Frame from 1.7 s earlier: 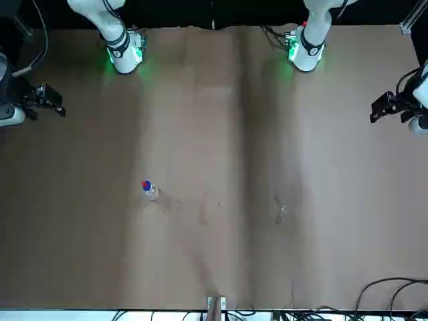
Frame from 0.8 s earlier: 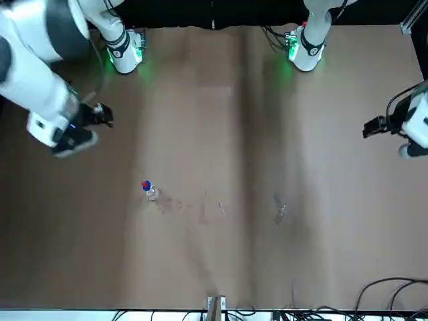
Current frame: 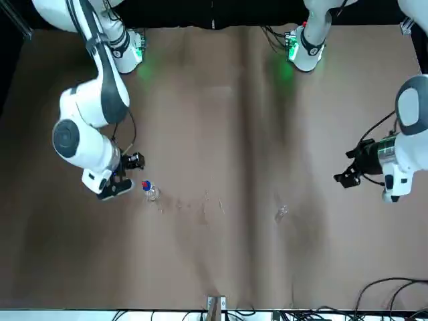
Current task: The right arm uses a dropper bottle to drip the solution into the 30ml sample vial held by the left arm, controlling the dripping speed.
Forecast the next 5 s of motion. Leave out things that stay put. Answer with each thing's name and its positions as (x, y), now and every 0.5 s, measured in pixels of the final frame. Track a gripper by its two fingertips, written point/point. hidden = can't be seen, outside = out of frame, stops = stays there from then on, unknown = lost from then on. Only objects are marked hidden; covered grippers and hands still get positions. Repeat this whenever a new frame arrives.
left gripper: (142, 169)/(144, 165) (145, 184)/(148, 180) (145, 185)/(149, 181) (146, 185)/(149, 181) (146, 185)/(150, 181) (146, 185)/(150, 181) (146, 185)/(150, 180) (145, 184)/(149, 180) stops
right gripper: (335, 178)/(346, 154) (316, 202)/(319, 175) (310, 209)/(311, 181) (305, 215)/(304, 188) (301, 220)/(298, 192) (302, 222)/(297, 194) (295, 220)/(291, 193) (289, 218)/(286, 192) (284, 217)/(282, 193) (282, 219)/(280, 197) (280, 220)/(278, 199)

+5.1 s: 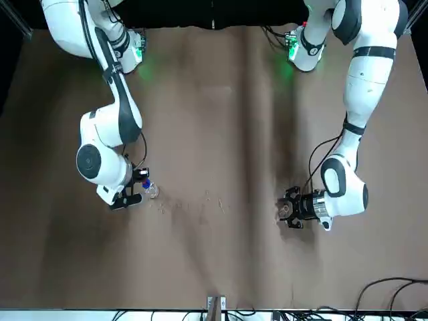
glass dropper with red bulb: (148, 187) (148, 187) (148, 187) (146, 184) (145, 182) (143, 179) (142, 176) (143, 170) (151, 163) (162, 159) (172, 156)
clear glass sample vial: (283, 211) (283, 211) (283, 211) (283, 211) (283, 211) (274, 207) (259, 200) (233, 189) (216, 180) (208, 176) (207, 176)
left gripper: (143, 182)/(146, 179) (143, 182)/(146, 179) (143, 182)/(146, 179) (141, 179)/(145, 177) (140, 177)/(143, 174) (138, 174)/(141, 171) (136, 171)/(140, 168) (137, 165)/(141, 162) (145, 160)/(148, 157) (155, 155)/(157, 153) (165, 152)/(167, 150)
right gripper: (280, 220)/(278, 199) (280, 220)/(279, 200) (281, 217)/(280, 204) (280, 217)/(280, 205) (279, 216)/(279, 206) (269, 212)/(269, 203) (252, 206)/(253, 196) (229, 196)/(230, 186) (212, 188)/(213, 178) (204, 184)/(205, 173) (203, 184)/(204, 173)

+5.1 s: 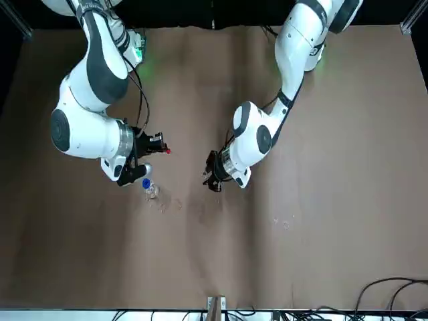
glass dropper with red bulb: (173, 155) (183, 158) (192, 165) (194, 169) (194, 169) (195, 169) (196, 169) (195, 169) (192, 169) (177, 170) (158, 174)
clear glass sample vial: (207, 176) (205, 176) (205, 176) (205, 176) (205, 176) (205, 176) (205, 177) (205, 177) (207, 179) (217, 188) (236, 199)
left gripper: (166, 152)/(168, 149) (176, 155)/(178, 152) (184, 160)/(186, 158) (187, 165)/(189, 162) (187, 165)/(189, 162) (188, 165)/(190, 162) (188, 165)/(190, 162) (187, 165)/(189, 162) (185, 165)/(187, 162) (170, 165)/(172, 162) (152, 169)/(154, 166)
right gripper: (203, 184)/(204, 173) (202, 184)/(203, 173) (201, 185)/(203, 173) (201, 185)/(203, 173) (201, 185)/(203, 173) (202, 185)/(203, 174) (202, 185)/(203, 174) (202, 185)/(203, 174) (203, 187)/(205, 175) (213, 196)/(215, 185) (232, 208)/(233, 196)

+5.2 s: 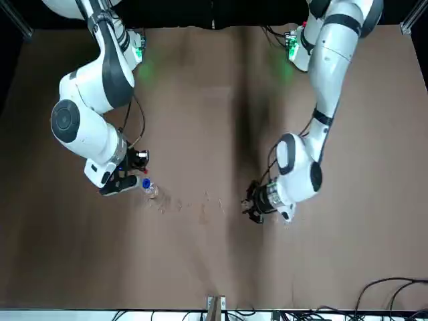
glass dropper with red bulb: (149, 177) (140, 180) (141, 177) (142, 178) (144, 180) (146, 183) stops
clear glass sample vial: (246, 205) (282, 211) (300, 211) (302, 209) (301, 208) stops
left gripper: (143, 171)/(146, 169) (134, 174)/(138, 172) (135, 172)/(139, 170) (137, 173)/(140, 170) (139, 175)/(142, 172) (140, 177)/(144, 175) (142, 179)/(146, 176) (142, 179)/(147, 177) (142, 180)/(148, 177) (142, 176)/(150, 173) (127, 138)/(130, 133)
right gripper: (242, 213)/(243, 201) (277, 218)/(277, 207) (295, 218)/(295, 208) (298, 217)/(298, 205) (296, 218)/(296, 204) (299, 221)/(297, 200) (317, 217)/(317, 190) (335, 204)/(335, 184) (346, 190)/(343, 183) (347, 167)/(346, 160) (345, 146)/(343, 139)

